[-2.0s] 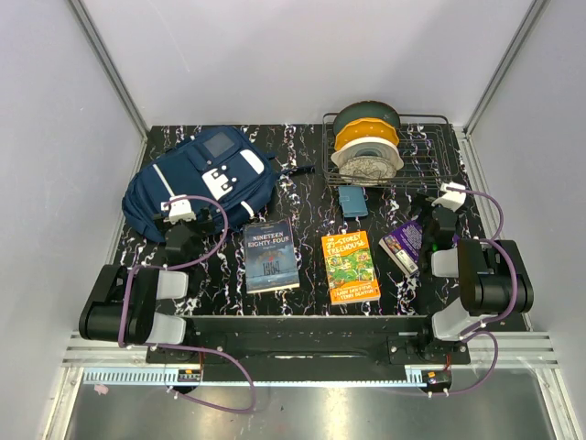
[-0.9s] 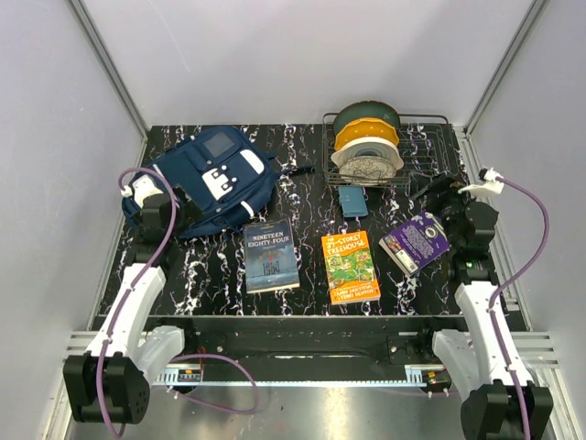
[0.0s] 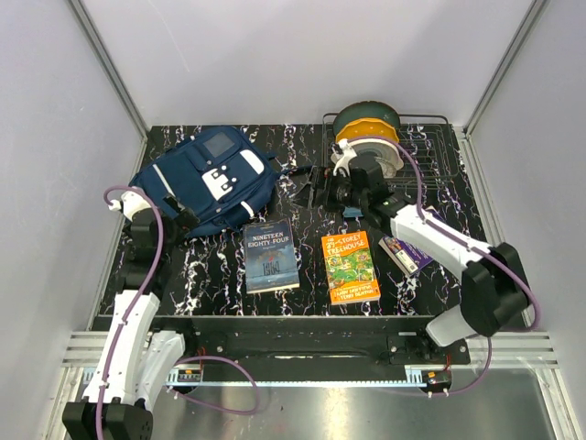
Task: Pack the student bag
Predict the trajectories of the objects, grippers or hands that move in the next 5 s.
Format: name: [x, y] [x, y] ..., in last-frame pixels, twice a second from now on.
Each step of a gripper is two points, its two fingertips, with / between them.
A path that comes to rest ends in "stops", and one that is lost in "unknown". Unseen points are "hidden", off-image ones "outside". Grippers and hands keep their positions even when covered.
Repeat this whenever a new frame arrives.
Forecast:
navy blue backpack: [200, 183] [200, 183] [200, 183] [200, 183] [200, 183] [200, 182] [205, 178] [209, 177] [214, 182] [217, 185] [218, 186]
left gripper: [168, 197]/[192, 226] [169, 196]/[193, 228] [172, 195]/[195, 228] [173, 196]/[196, 229] [174, 196]/[197, 229] [178, 198]/[200, 231] [189, 203]/[209, 234] [200, 209]/[218, 239] [213, 219]/[227, 247] [221, 225]/[234, 252] [225, 229]/[242, 255]
right gripper: [294, 172]/[293, 201] [282, 166]/[279, 193] [276, 154]/[270, 182] [274, 155]/[265, 180] [267, 159]/[255, 180] [262, 166]/[254, 180] [264, 167]/[259, 175] [266, 167]/[264, 171] [269, 165]/[266, 170] stops

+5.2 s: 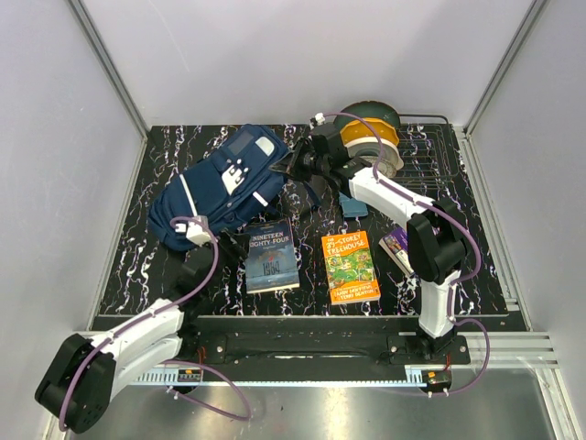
left gripper: [226, 230]/[245, 256] [220, 233]/[240, 252] [220, 233]/[239, 251] [220, 234]/[238, 250] [217, 234]/[235, 252] [214, 236]/[233, 254] [218, 235]/[231, 250] [223, 235]/[230, 247] [230, 235]/[237, 244] [237, 235]/[243, 242] [237, 233]/[242, 240]
right gripper: [273, 164]/[270, 169] [273, 164]/[270, 168] [272, 163]/[270, 167] [272, 163]/[269, 167] [272, 165]/[270, 169] [273, 166]/[270, 171] [278, 152]/[272, 165] [282, 138]/[273, 158] [268, 173]/[276, 191] [258, 202]/[275, 217] [253, 208]/[265, 218]

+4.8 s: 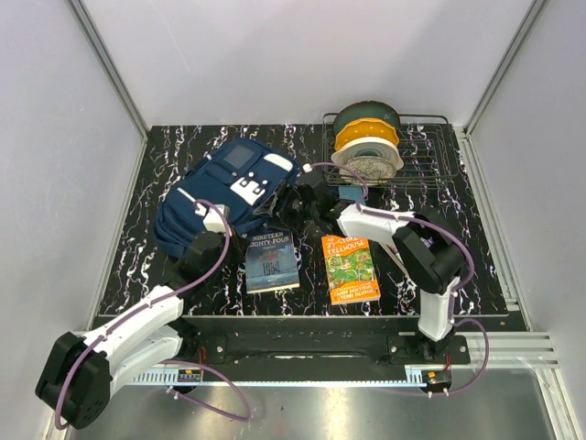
navy blue backpack: [224, 196] [216, 195] [238, 174] [232, 178] [226, 184] [222, 187] [221, 189] [220, 190] stops
left gripper: [240, 236]/[245, 242] [231, 228]/[236, 236] [223, 236]/[227, 241] [242, 226]/[253, 239] [249, 218]/[266, 234] [240, 215]/[257, 232] [232, 213]/[248, 230] [229, 214]/[243, 230] [226, 215]/[239, 230] [226, 222]/[233, 228] [222, 228]/[227, 232]
right gripper: [255, 210]/[270, 223] [249, 204]/[256, 210] [282, 165]/[279, 169] [271, 171]/[269, 175] [259, 178]/[257, 183] [255, 182]/[253, 186] [253, 184]/[251, 188] [252, 186]/[250, 189] [251, 187]/[249, 190] [252, 180]/[255, 186] [254, 173]/[273, 189]

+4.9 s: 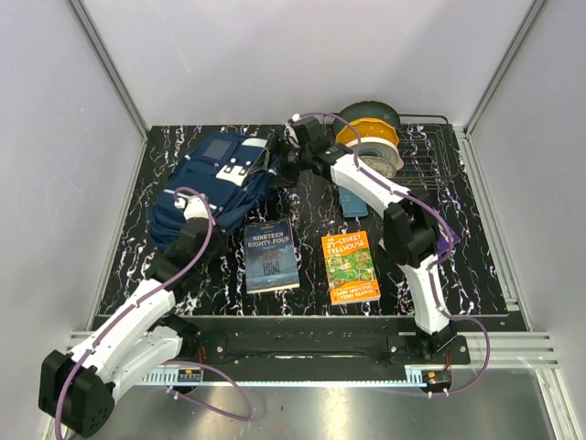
navy blue backpack: [214, 190] [222, 191] [232, 199] [235, 201] [245, 191] [244, 194] [242, 200] stops
left gripper: [220, 228]/[225, 233] [231, 225]/[234, 229] [245, 233]/[248, 237] [251, 237]/[254, 241] [243, 244]/[245, 248] [240, 247]/[243, 252] [242, 249]/[244, 253] [247, 247]/[250, 252] stops
right gripper: [250, 170]/[269, 186] [269, 181]/[287, 202] [261, 200]/[280, 215] [262, 211]/[273, 217] [275, 193]/[275, 198] [279, 197]/[288, 207] [276, 208]/[294, 223] [262, 214]/[274, 228] [262, 218]/[274, 229] [266, 220]/[279, 231] [268, 219]/[275, 226]

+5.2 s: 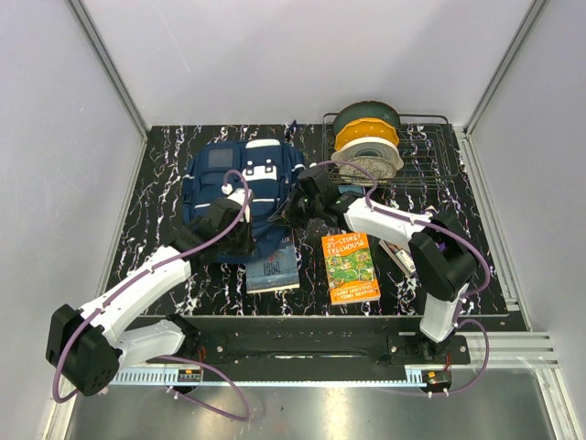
navy blue backpack: [244, 199] [237, 196] [234, 191] [221, 190] [210, 204] [210, 205] [210, 205] [210, 205] [211, 205] [219, 201] [226, 197]
left gripper: [250, 247]/[253, 251] [242, 248]/[245, 253] [220, 246]/[223, 249] [222, 245]/[225, 249] [236, 250]/[240, 253] [237, 250]/[241, 254] [237, 250]/[241, 254] [237, 251]/[241, 255] [234, 251]/[238, 254] [222, 248]/[226, 252] [209, 246]/[213, 250]
right gripper: [268, 219]/[274, 224] [262, 212]/[266, 215] [267, 196]/[270, 201] [261, 182]/[264, 185] [266, 188]/[276, 194] [268, 198]/[288, 210] [255, 209]/[270, 221] [255, 213]/[266, 221] [259, 214]/[263, 217] [266, 201]/[270, 204] [274, 188]/[277, 191]

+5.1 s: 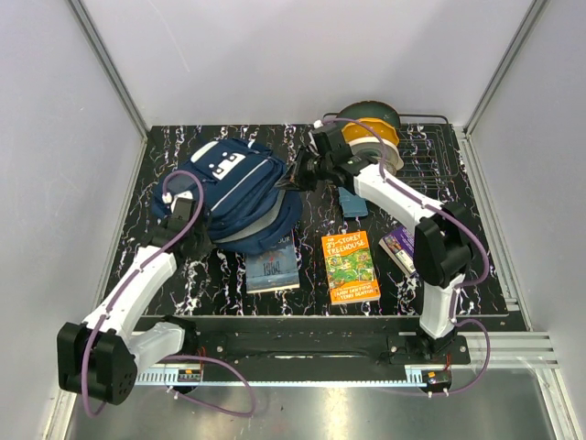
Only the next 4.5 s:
navy blue backpack: [228, 196] [232, 198] [233, 200] [234, 201] [236, 202] [238, 204] [236, 205] [236, 207] stops
left gripper: [206, 246]/[210, 249] [193, 242]/[197, 246] [185, 238]/[189, 242] [196, 224]/[205, 239] [212, 211]/[227, 234] [232, 201]/[247, 230] [261, 199]/[259, 229] [274, 197]/[267, 217] [268, 196]/[265, 204] [261, 201]/[259, 208]
right gripper: [276, 184]/[278, 188] [274, 183]/[277, 187] [272, 186]/[275, 190] [272, 186]/[275, 190] [272, 187]/[275, 190] [273, 187]/[275, 191] [276, 189]/[278, 193] [278, 191]/[280, 195] [278, 187]/[284, 203] [272, 190]/[278, 204]

